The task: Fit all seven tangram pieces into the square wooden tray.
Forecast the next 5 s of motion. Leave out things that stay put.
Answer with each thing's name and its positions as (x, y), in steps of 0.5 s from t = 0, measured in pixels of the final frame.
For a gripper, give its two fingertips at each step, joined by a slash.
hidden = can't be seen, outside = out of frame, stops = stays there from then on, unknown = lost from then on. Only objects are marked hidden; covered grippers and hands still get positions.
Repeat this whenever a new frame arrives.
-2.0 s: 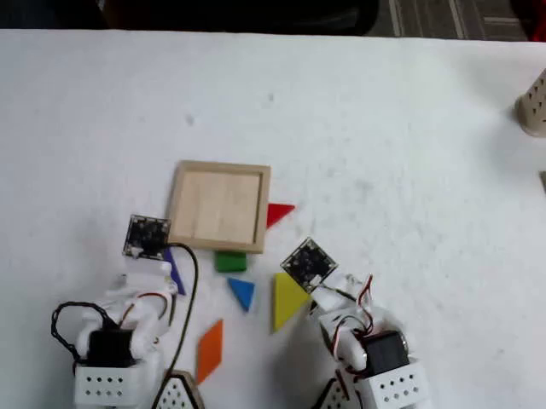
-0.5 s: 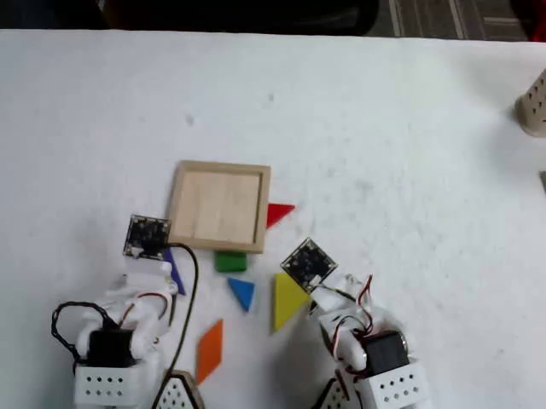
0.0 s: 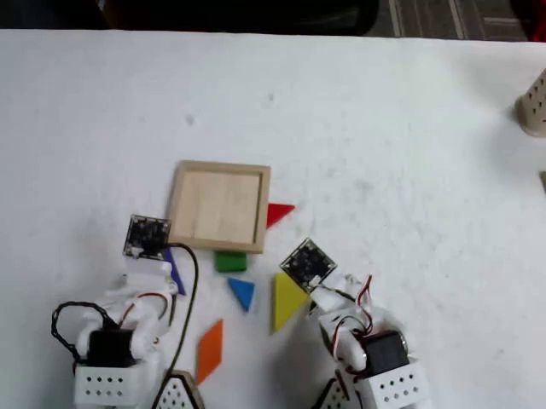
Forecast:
square wooden tray: (219, 206) (219, 206) (219, 206) (219, 206) (216, 205) (205, 203) (161, 202) (144, 201) stops
left gripper: (156, 238)/(145, 237) (154, 236)/(142, 235) (153, 221)/(125, 227) (162, 200)/(131, 199) (174, 190)/(146, 187) (172, 185)/(150, 183) (119, 189)/(105, 190) (118, 198)/(99, 199) (166, 245)/(126, 241) (188, 276)/(144, 270) (188, 280)/(152, 276)
right gripper: (314, 271)/(307, 277) (314, 271)/(307, 277) (337, 255)/(329, 260) (345, 252)/(336, 255) stops

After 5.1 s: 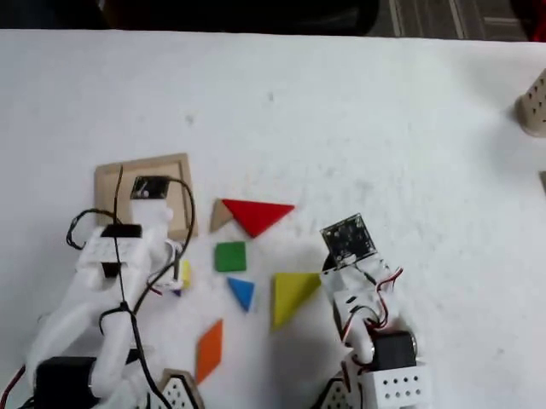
purple triangle piece: (167, 273) (168, 266) (170, 265) (170, 265) (171, 265) (167, 267) (145, 277) (141, 279) hidden hidden hidden
left gripper: (188, 281)/(154, 277) (190, 266)/(153, 263) (192, 259)/(150, 257) (192, 262)/(152, 257) (190, 260)/(156, 254) (186, 257)/(154, 249) (167, 236)/(139, 231) (166, 245)/(129, 240) (162, 275)/(128, 271) (162, 283)/(130, 272) (162, 285)/(132, 267)

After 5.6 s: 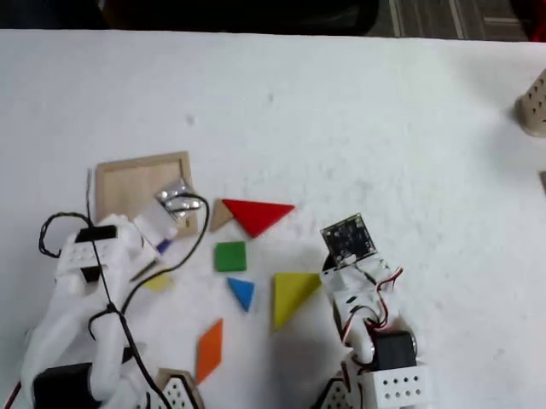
square wooden tray: (144, 199) (144, 190) (143, 186) (143, 185) (143, 185) (143, 185) (144, 185) (144, 184) (145, 183) stops
purple triangle piece: (151, 254) (149, 252) (147, 252) (124, 259) (101, 265) (101, 262) (100, 258) hidden hidden (95, 246) (93, 247)
left gripper: (163, 288)/(134, 260) (173, 278)/(135, 248) (171, 267)/(136, 243) (145, 259)/(114, 241) (118, 262)/(84, 242) (110, 277)/(75, 253) (111, 276)/(81, 255) (122, 261)/(86, 249) (133, 247)/(91, 242) (133, 235)/(90, 242) (139, 228)/(85, 243)

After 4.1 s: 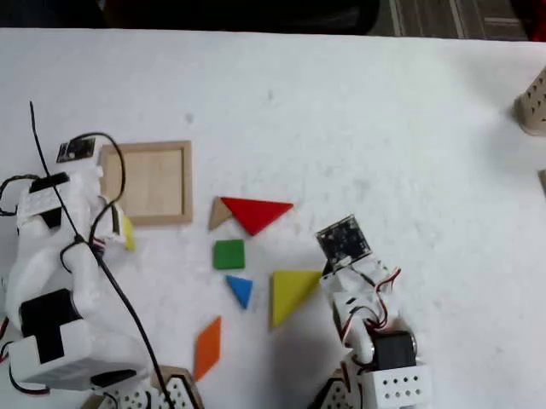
square wooden tray: (145, 183) (145, 182) (148, 179) (148, 179) (148, 179) (148, 178) (150, 174) stops
purple triangle piece: hidden (95, 246) (92, 247) (93, 247) (91, 245) (89, 241) stops
left gripper: (134, 246)/(91, 242) (132, 232)/(90, 242) (141, 227)/(84, 244) (122, 235)/(76, 247) (113, 236)/(72, 245) (109, 237)/(76, 237) (120, 224)/(77, 233) (119, 224)/(77, 233) (114, 228)/(77, 233) (102, 220)/(70, 227) (102, 218)/(68, 227)

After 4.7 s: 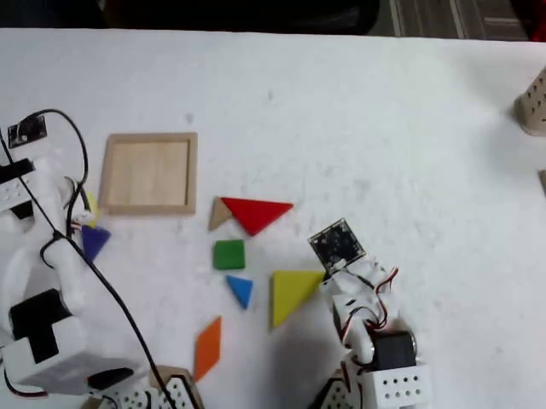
purple triangle piece: (92, 239) (91, 238) (90, 237) (91, 236) (90, 234) (88, 231) (98, 235) (101, 247) (105, 259) (107, 263) (117, 247)
left gripper: (96, 215)/(66, 223) (108, 221)/(70, 231) (120, 227)/(74, 239) (121, 227)/(76, 236) (115, 226)/(77, 230) (112, 214)/(78, 219) (131, 199)/(97, 205) (138, 225)/(97, 228) (145, 250)/(97, 251) (142, 267)/(97, 263) (124, 270)/(98, 262)

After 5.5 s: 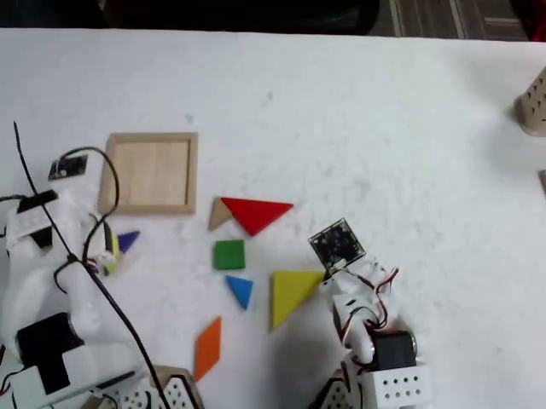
left gripper: (111, 271)/(92, 257) (131, 251)/(106, 241) (144, 249)/(104, 234) (146, 252)/(102, 233) (144, 254)/(99, 231) (143, 254)/(98, 232) (141, 255)/(92, 235) (147, 253)/(99, 238) (141, 247)/(97, 238) (138, 244)/(97, 237) (137, 242)/(99, 237)

